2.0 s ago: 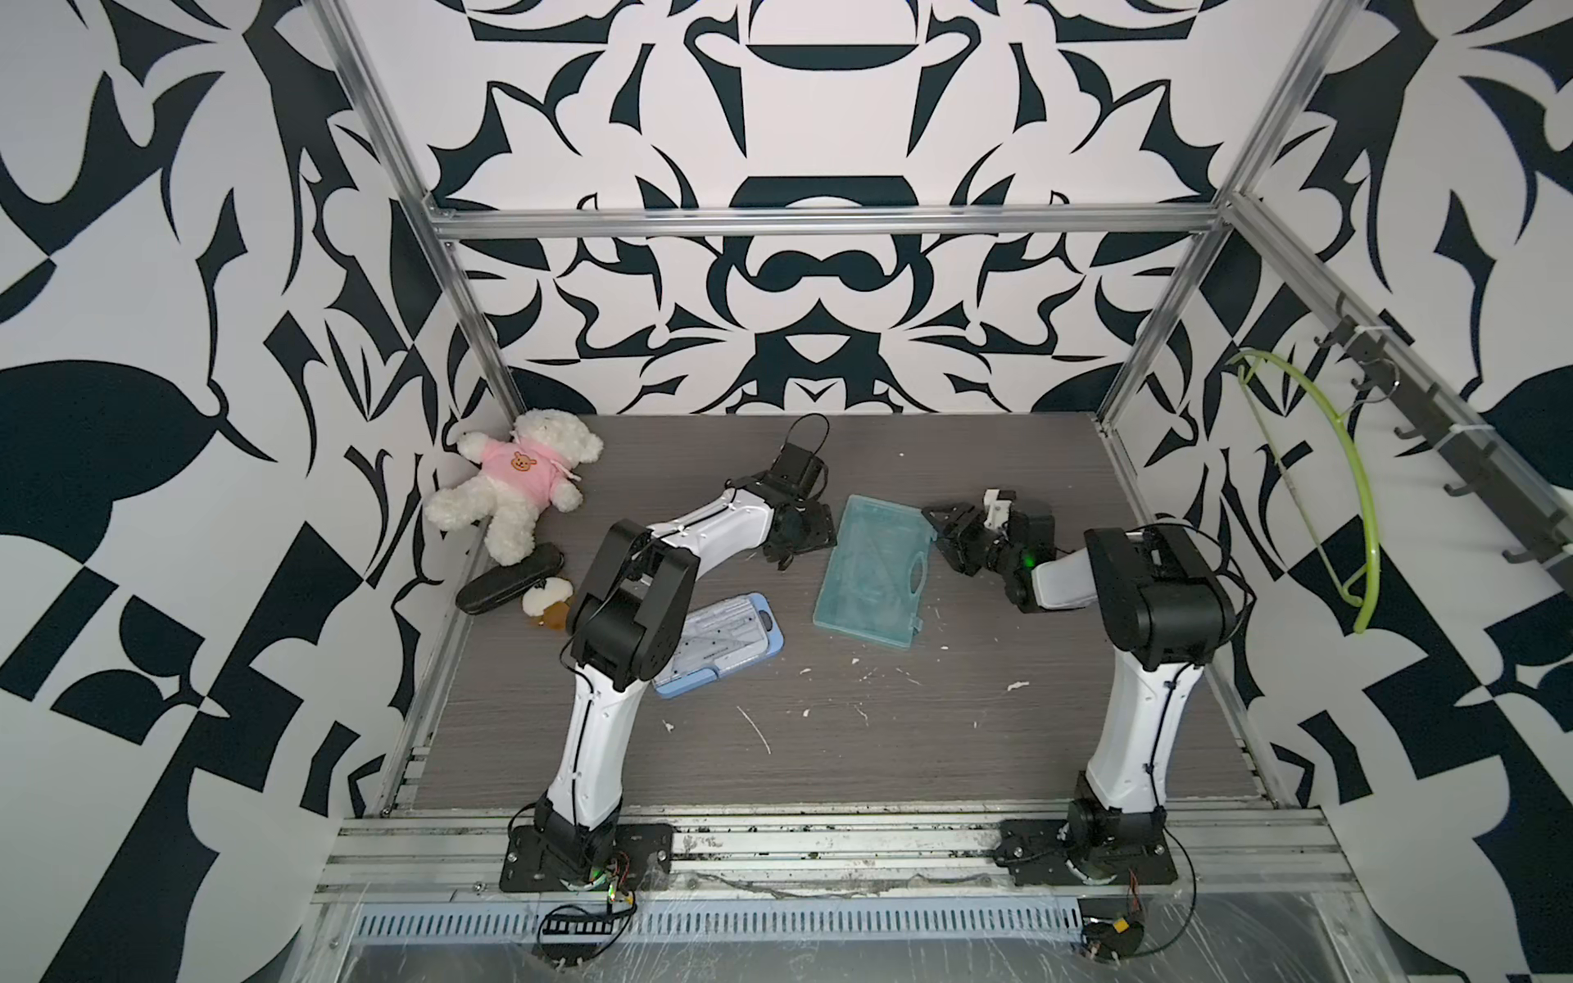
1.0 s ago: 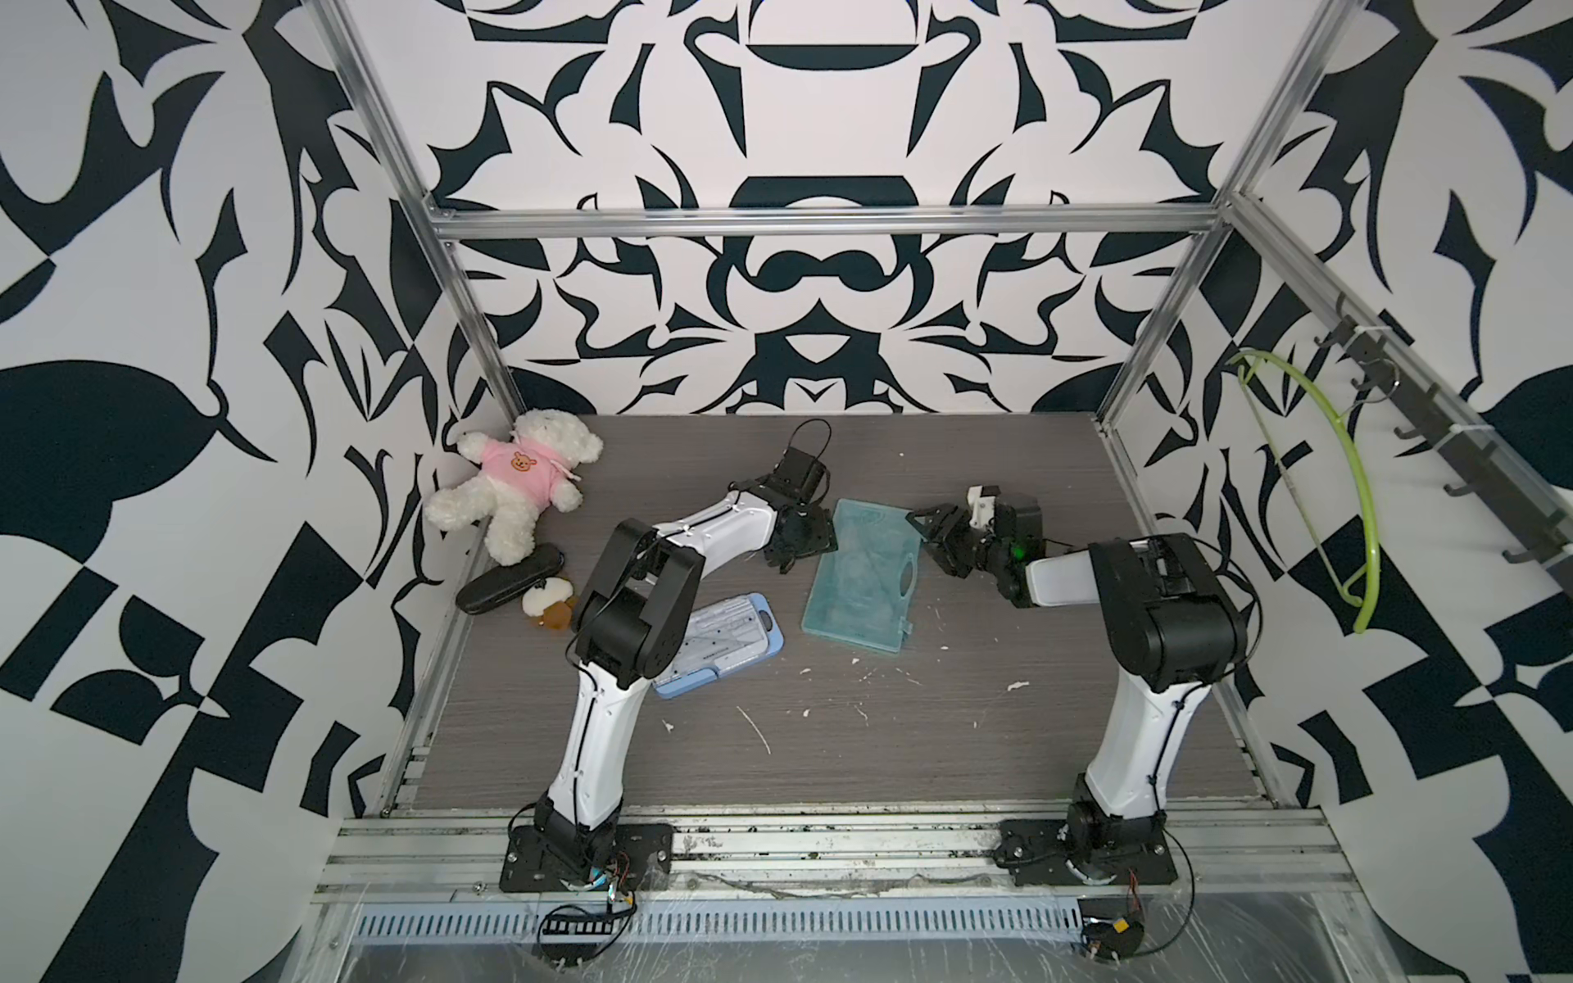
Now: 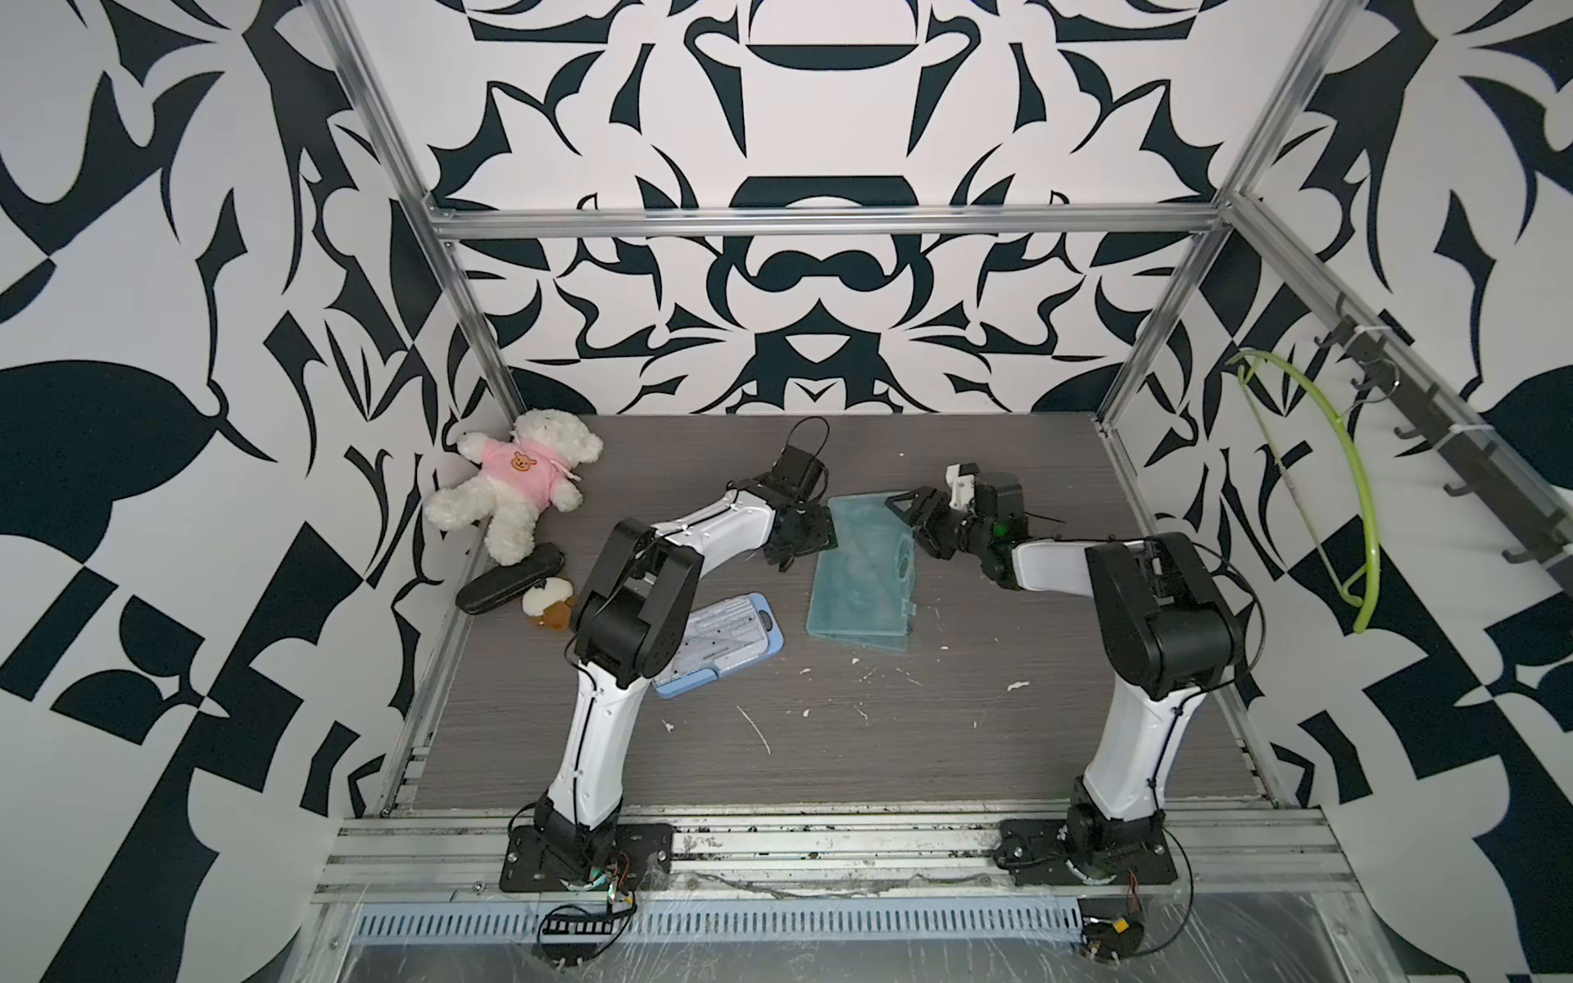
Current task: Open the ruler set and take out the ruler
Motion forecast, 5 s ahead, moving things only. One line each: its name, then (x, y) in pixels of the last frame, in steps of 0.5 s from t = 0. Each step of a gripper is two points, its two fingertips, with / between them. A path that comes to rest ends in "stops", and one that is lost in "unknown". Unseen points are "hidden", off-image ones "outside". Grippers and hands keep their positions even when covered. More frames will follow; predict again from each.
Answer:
teal translucent ruler case: (863, 570) (863, 565) (828, 560) stops
clear triangle ruler: hidden (873, 560) (873, 560) (873, 560) (873, 560) (873, 560) (873, 560) (873, 560) (886, 553) (936, 529) (965, 492)
robot's left gripper: (794, 550)/(833, 540) (745, 549)/(784, 530) (675, 515)/(718, 482) (819, 540)/(875, 540) (785, 609)/(840, 607) (781, 605)/(835, 598) (782, 606)/(835, 598) (783, 605)/(837, 598) (787, 601)/(840, 593) (787, 536)/(845, 535) (803, 505)/(860, 506)
robot's right gripper: (886, 501)/(900, 521) (832, 463)/(849, 479) (814, 460)/(834, 473) (883, 525)/(912, 530) (873, 594)/(894, 590) (865, 573)/(884, 567) (868, 580)/(883, 574) (869, 578)/(878, 575) (869, 561)/(878, 558) (922, 526)/(931, 528) (990, 488)/(997, 494)

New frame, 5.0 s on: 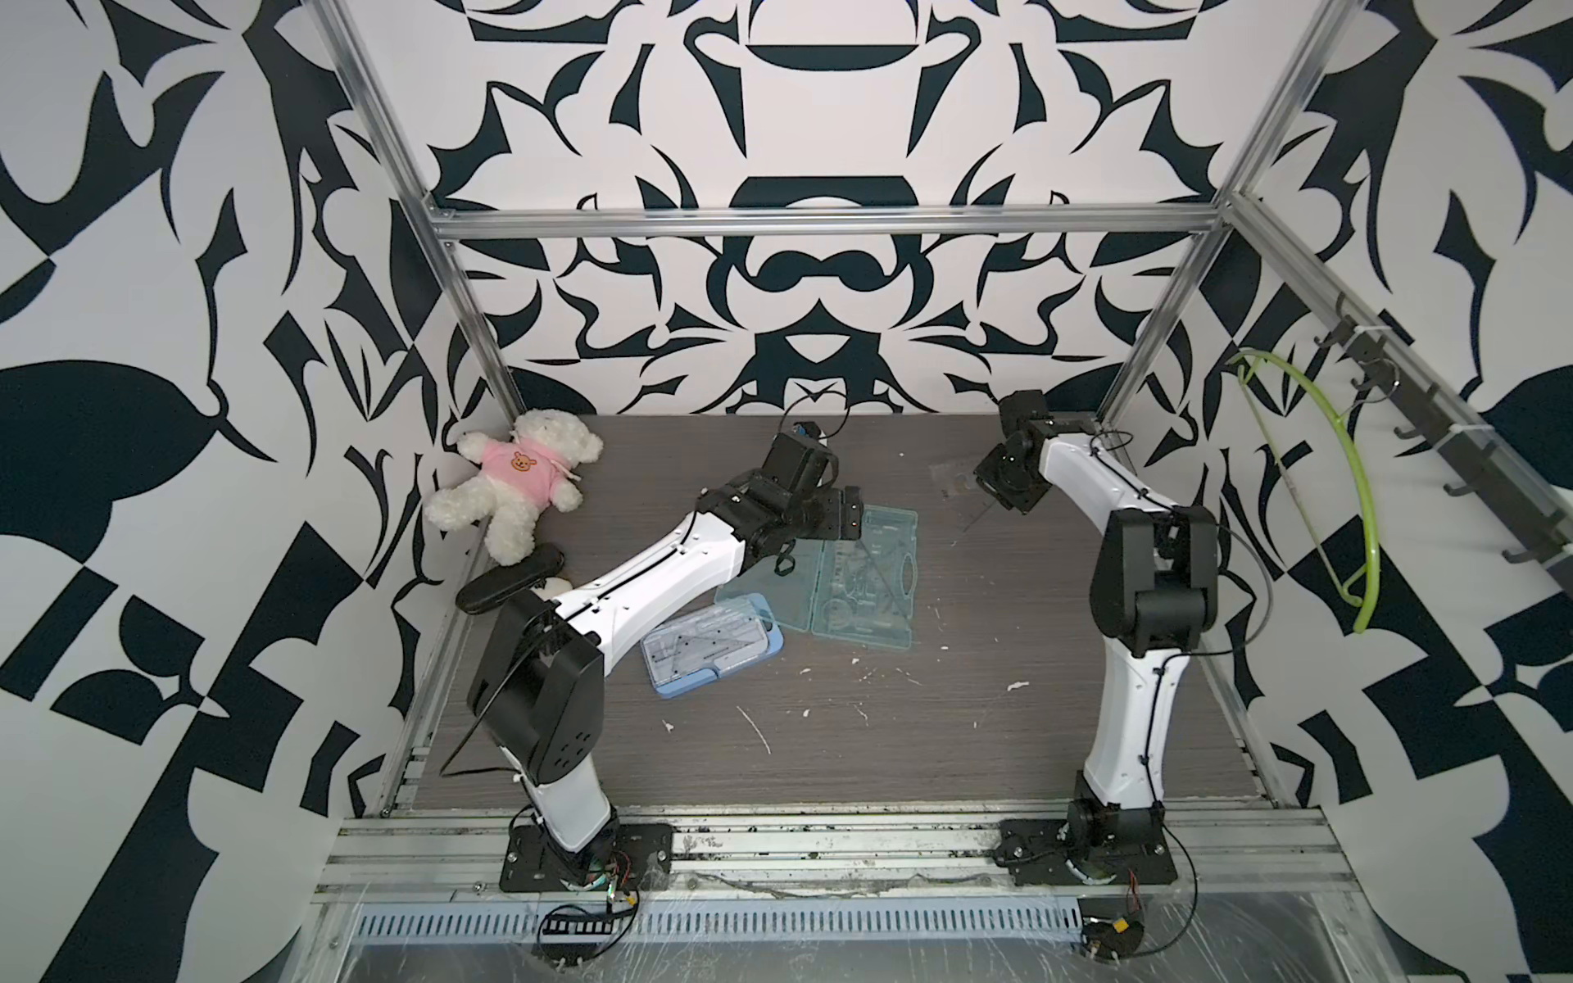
robot's left gripper: (803, 506)/(860, 507) (801, 509)/(859, 511) (787, 523)/(846, 524) (739, 539)/(795, 523) (749, 557)/(798, 533) (750, 579)/(795, 546) (762, 574)/(815, 554) stops
robot's right gripper: (988, 487)/(995, 493) (984, 507)/(990, 513) (978, 504)/(988, 517) (965, 509)/(981, 525) (859, 543)/(886, 545) (860, 564)/(882, 561) (858, 577)/(880, 572) (865, 578)/(880, 574) (862, 584)/(883, 576) stops

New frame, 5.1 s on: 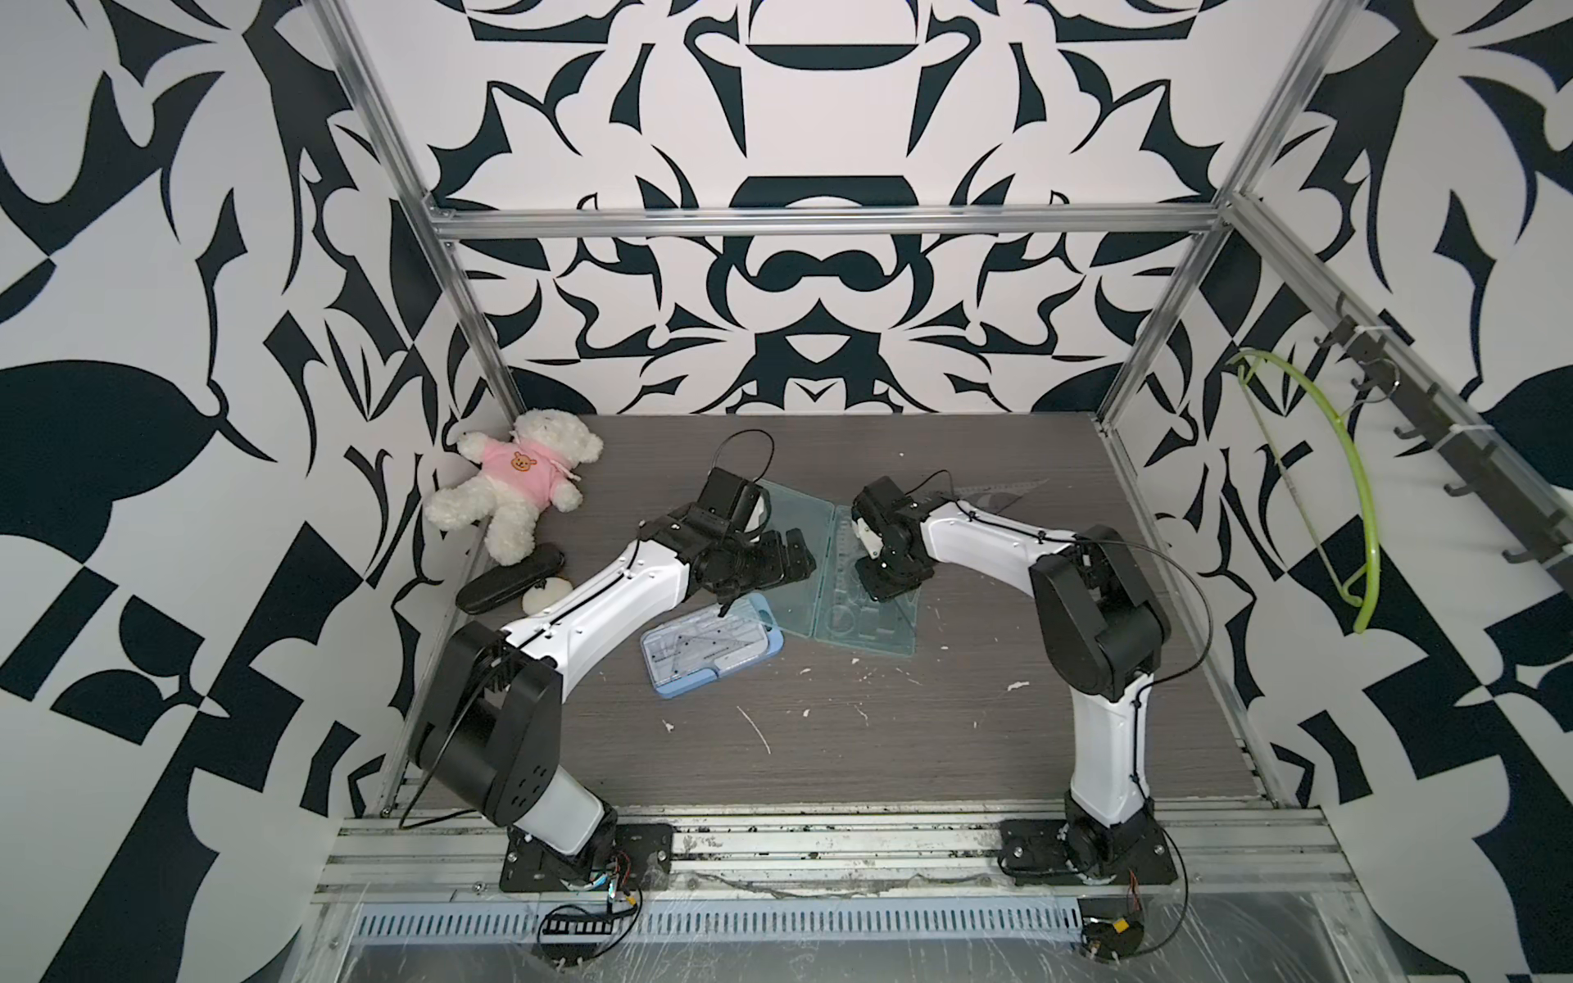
teal translucent ruler case: (823, 570) (823, 570) (823, 570) (823, 570) (823, 570) (823, 570) (823, 570) (828, 569) (847, 566) (857, 559) (832, 539)
clear triangle ruler: (868, 590) (868, 590) (939, 544) (1015, 562) stops
robot's left gripper: (759, 583)/(814, 565) (756, 581)/(812, 564) (781, 546)/(839, 547) (875, 540)/(930, 564) (870, 538)/(926, 560) (840, 518)/(900, 533) (681, 520)/(720, 494) (668, 557)/(703, 540) (713, 569)/(751, 559) (735, 541)/(776, 533) (750, 514)/(797, 506)
robot's right gripper: (873, 589)/(883, 586) (875, 584)/(883, 582) (965, 531)/(974, 533) (1036, 559)/(1044, 564) (1029, 553)/(1038, 557) (1023, 547)/(1043, 557) (984, 525)/(1007, 534) (952, 573)/(975, 580) (946, 599)/(968, 605) (944, 594)/(966, 599) (890, 560)/(910, 564)

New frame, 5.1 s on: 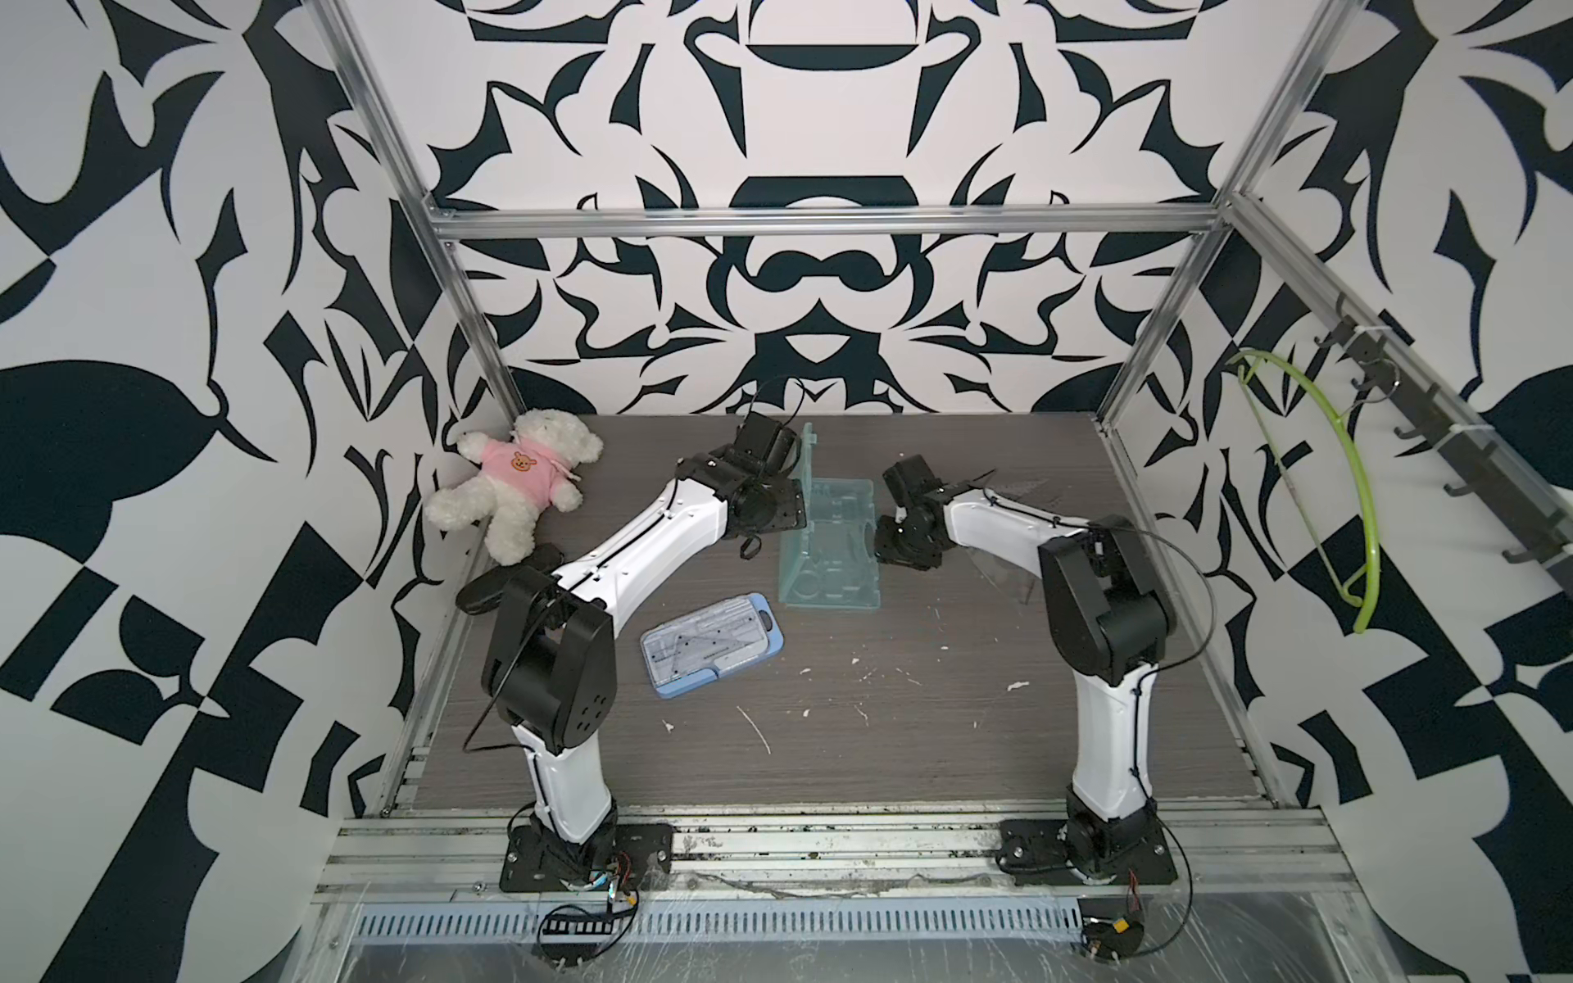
teal translucent ruler case: (828, 536) (764, 519) stops
blue geometry set case: (713, 644) (708, 646) (708, 646) (709, 648) (725, 670) (758, 727) (759, 730) (758, 730) (752, 723) (751, 709) (773, 693)
robot's left gripper: (747, 517)/(794, 510) (692, 543)/(744, 532) (642, 563)/(700, 545) (631, 593)/(666, 589) (662, 629)/(698, 632) (699, 665)/(739, 671) (650, 654)/(680, 646) (659, 682)/(662, 682) (677, 680)/(679, 680) (707, 690)/(708, 690) (732, 678)/(733, 678)
robot's right gripper: (875, 553)/(895, 558) (791, 513)/(809, 519) (842, 555)/(865, 559) (862, 592)/(885, 594) (869, 597)/(892, 598) (878, 626)/(901, 627) (822, 742)/(836, 735) (814, 773)/(825, 767) (807, 739)/(817, 734) (795, 686)/(805, 683) (806, 651)/(815, 650)

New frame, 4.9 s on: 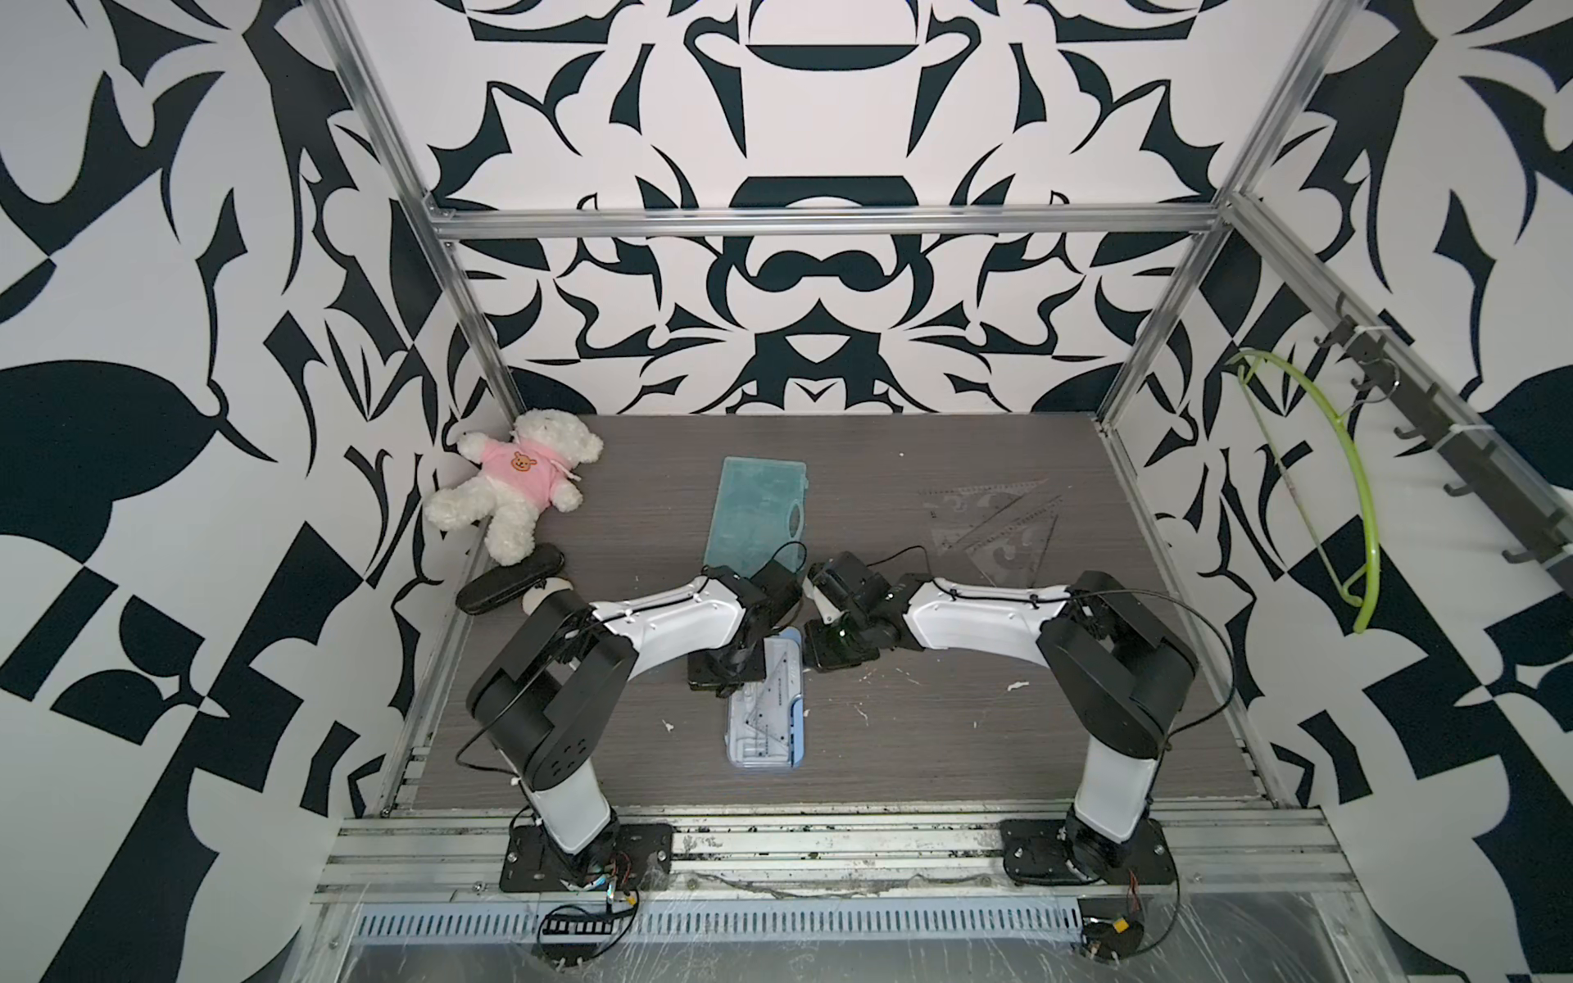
blue geometry set case: (767, 698) (791, 681) stops
robot's left gripper: (722, 684)/(723, 684) (741, 669)/(743, 669) (745, 642)/(746, 642) (757, 683)/(758, 683) stops
robot's right gripper: (803, 658)/(812, 657) (815, 640)/(825, 640) (848, 625)/(857, 624) (848, 691)/(850, 690) (830, 702)/(830, 702) (831, 703)/(831, 702) (831, 702)/(831, 701) (827, 695)/(827, 695) (818, 698)/(818, 698) (817, 683)/(826, 679) (821, 656)/(843, 655)

